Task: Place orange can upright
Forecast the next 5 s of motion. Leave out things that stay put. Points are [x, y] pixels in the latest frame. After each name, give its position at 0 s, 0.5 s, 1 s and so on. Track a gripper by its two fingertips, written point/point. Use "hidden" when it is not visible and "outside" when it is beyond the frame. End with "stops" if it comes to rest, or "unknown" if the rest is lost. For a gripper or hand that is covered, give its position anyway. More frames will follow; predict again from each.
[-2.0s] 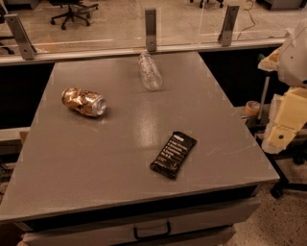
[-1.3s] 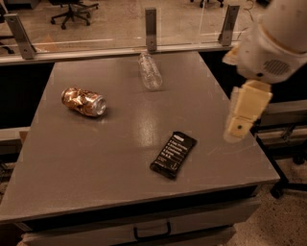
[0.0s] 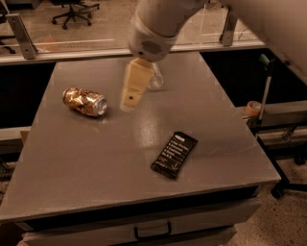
orange can: [84, 102] [84, 102] [84, 102] [84, 102] [84, 102] [88, 99] [87, 100] [89, 83] [94, 65] [95, 60] [99, 59]
robot gripper: [126, 109]/[135, 52] [94, 107]/[108, 57] [71, 109]/[91, 64] [64, 112]/[89, 73] [63, 116]/[94, 83] [73, 111]/[93, 87] [73, 111]/[90, 89] [74, 93]/[89, 72] [76, 75]/[90, 54] [77, 70]/[91, 48] [81, 68]/[94, 47]

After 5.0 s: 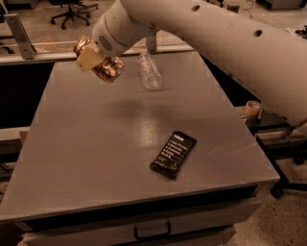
orange can: [99, 59] [115, 65] [129, 70] [128, 72] [134, 77] [152, 84] [165, 92] [171, 100] [175, 103] stops
robot gripper: [81, 68]/[94, 47] [97, 71]/[110, 50] [112, 74]/[122, 52] [111, 77]/[122, 53] [118, 81]/[126, 58] [136, 89]/[144, 65] [152, 97]/[158, 73] [160, 105]/[165, 81] [164, 108]/[169, 84] [174, 108]/[179, 80] [198, 101]/[205, 59]

